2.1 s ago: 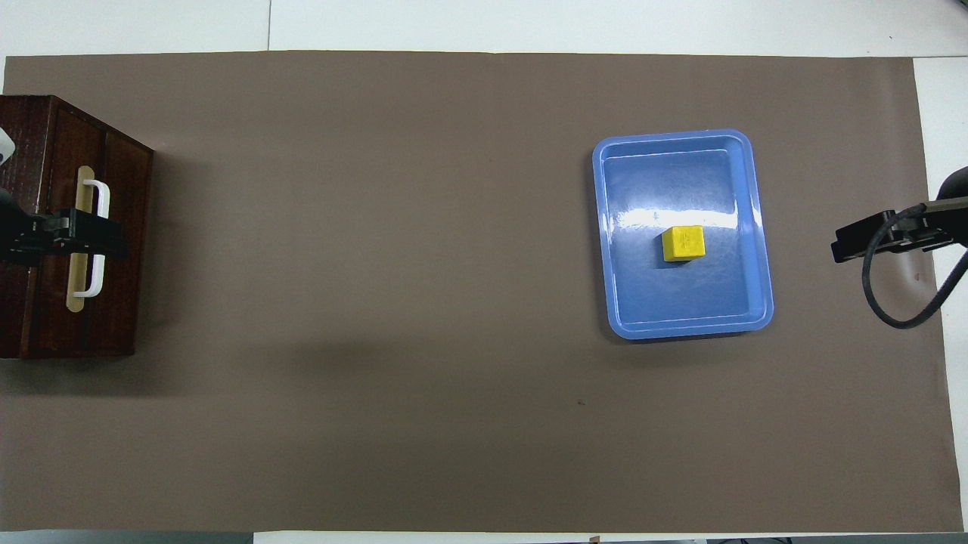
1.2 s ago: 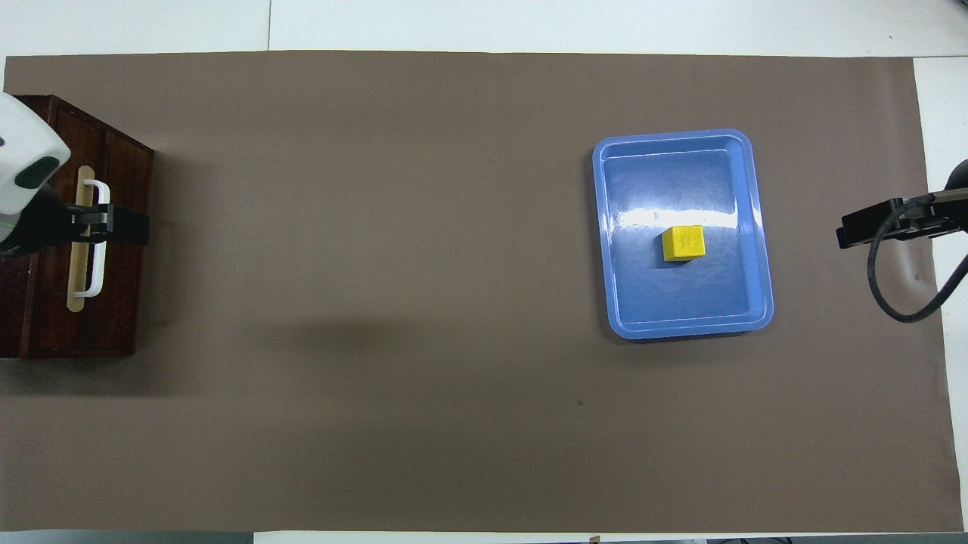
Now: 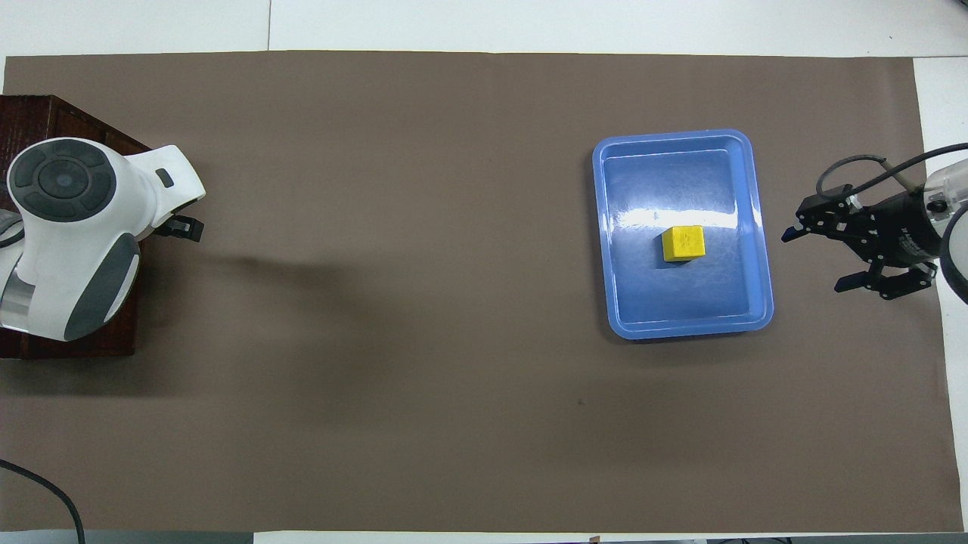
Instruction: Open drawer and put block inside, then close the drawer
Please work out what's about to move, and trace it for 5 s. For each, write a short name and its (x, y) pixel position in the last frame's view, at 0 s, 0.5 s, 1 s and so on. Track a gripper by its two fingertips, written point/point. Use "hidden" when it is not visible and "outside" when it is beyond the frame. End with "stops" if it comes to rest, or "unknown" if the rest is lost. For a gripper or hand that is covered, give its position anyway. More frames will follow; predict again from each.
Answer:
yellow block: (684, 243) (684, 243) (684, 243) (684, 243) (684, 243) (684, 243) (684, 243) (674, 227) (613, 217) (515, 220) (473, 221)
wooden drawer with white handle: (54, 231) (54, 231) (58, 231) (102, 230) (118, 230) (118, 230) (118, 230) hidden hidden (118, 230) (118, 230)
robot's left gripper: (157, 226)/(87, 210) (164, 240)/(96, 224) (213, 238)/(148, 223) (270, 241)/(209, 227) (271, 230)/(205, 219) (272, 205)/(189, 213) (289, 203)/(220, 246) (296, 206)/(263, 272) (321, 186)/(322, 254) (386, 171)/(397, 237) (440, 188)/(452, 249)
robot's right gripper: (794, 280)/(761, 227) (739, 275)/(724, 219) (710, 274)/(699, 221) (700, 267)/(692, 215) (692, 265)/(683, 213) (693, 266)/(684, 214) (688, 260)/(682, 222) (681, 250)/(676, 219) (629, 212)/(623, 178) (496, 233)/(490, 198) (474, 239)/(469, 203)

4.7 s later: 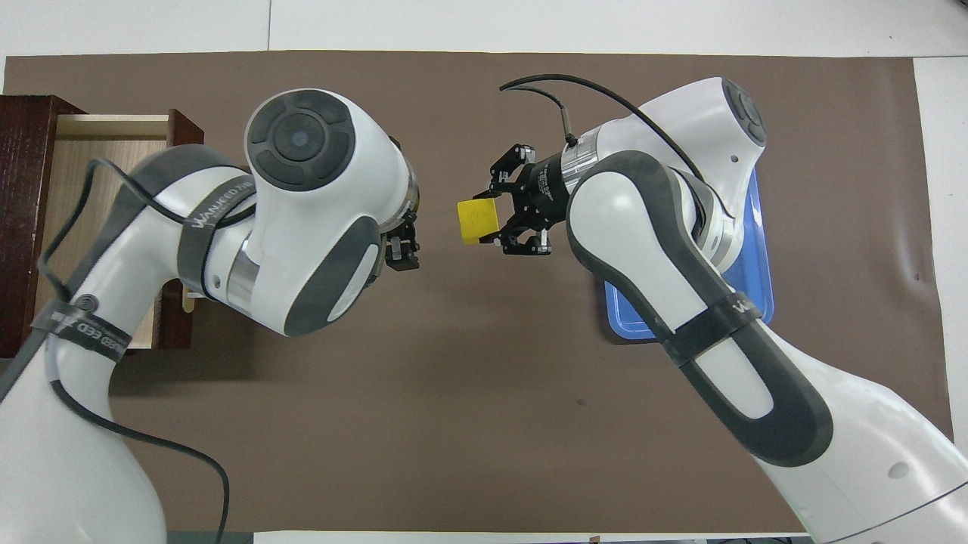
yellow block: (478, 221) (471, 221) (470, 220) (468, 220) (420, 219) (153, 205) (114, 229) (125, 252) (116, 252) (112, 252) hidden
wooden drawer with white handle: (118, 230) (118, 230) (118, 230) (118, 230) (118, 230) (118, 230) (118, 230) (118, 230) (117, 230) (108, 231) (70, 233)
robot's left gripper: (419, 186)/(428, 249) (441, 186)/(454, 247) (452, 203)/(460, 242) (452, 204)/(459, 241) (373, 200)/(373, 239) (126, 185)/(121, 228) (101, 219)/(95, 258) (111, 216)/(103, 276) (232, 206)/(226, 271) (170, 210)/(163, 272) (102, 211)/(91, 274)
robot's right gripper: (476, 241)/(471, 205) (474, 239)/(469, 203) (474, 239)/(469, 203) (475, 239)/(469, 202) (507, 227)/(504, 165) (630, 230)/(605, 170) (787, 245)/(727, 212) (889, 232)/(813, 231) (938, 229)/(854, 241) (919, 233)/(838, 244) (913, 233)/(834, 244)

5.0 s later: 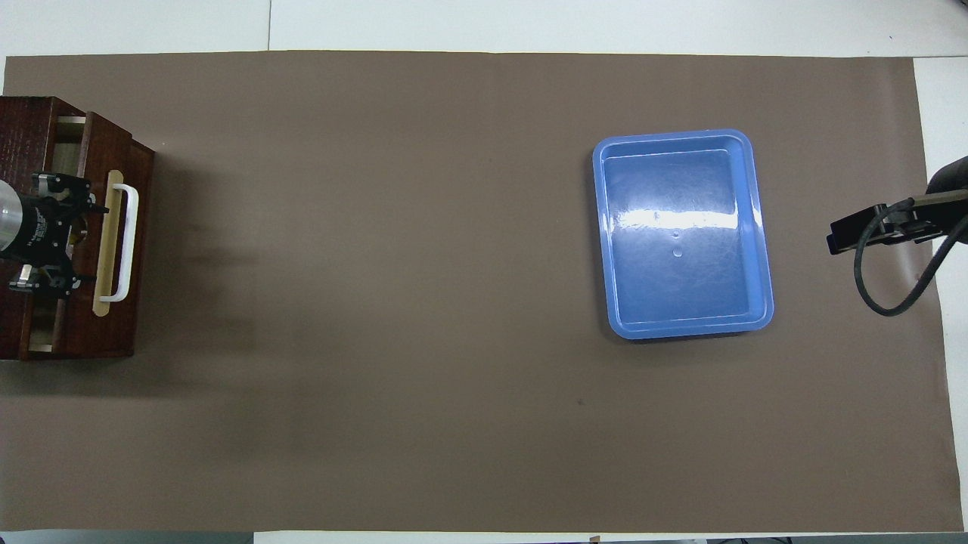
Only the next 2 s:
robot's left gripper: (100, 211)/(90, 274) (71, 217)/(59, 280) (64, 182)/(42, 250) (89, 217)/(11, 260) (119, 245)/(35, 261)

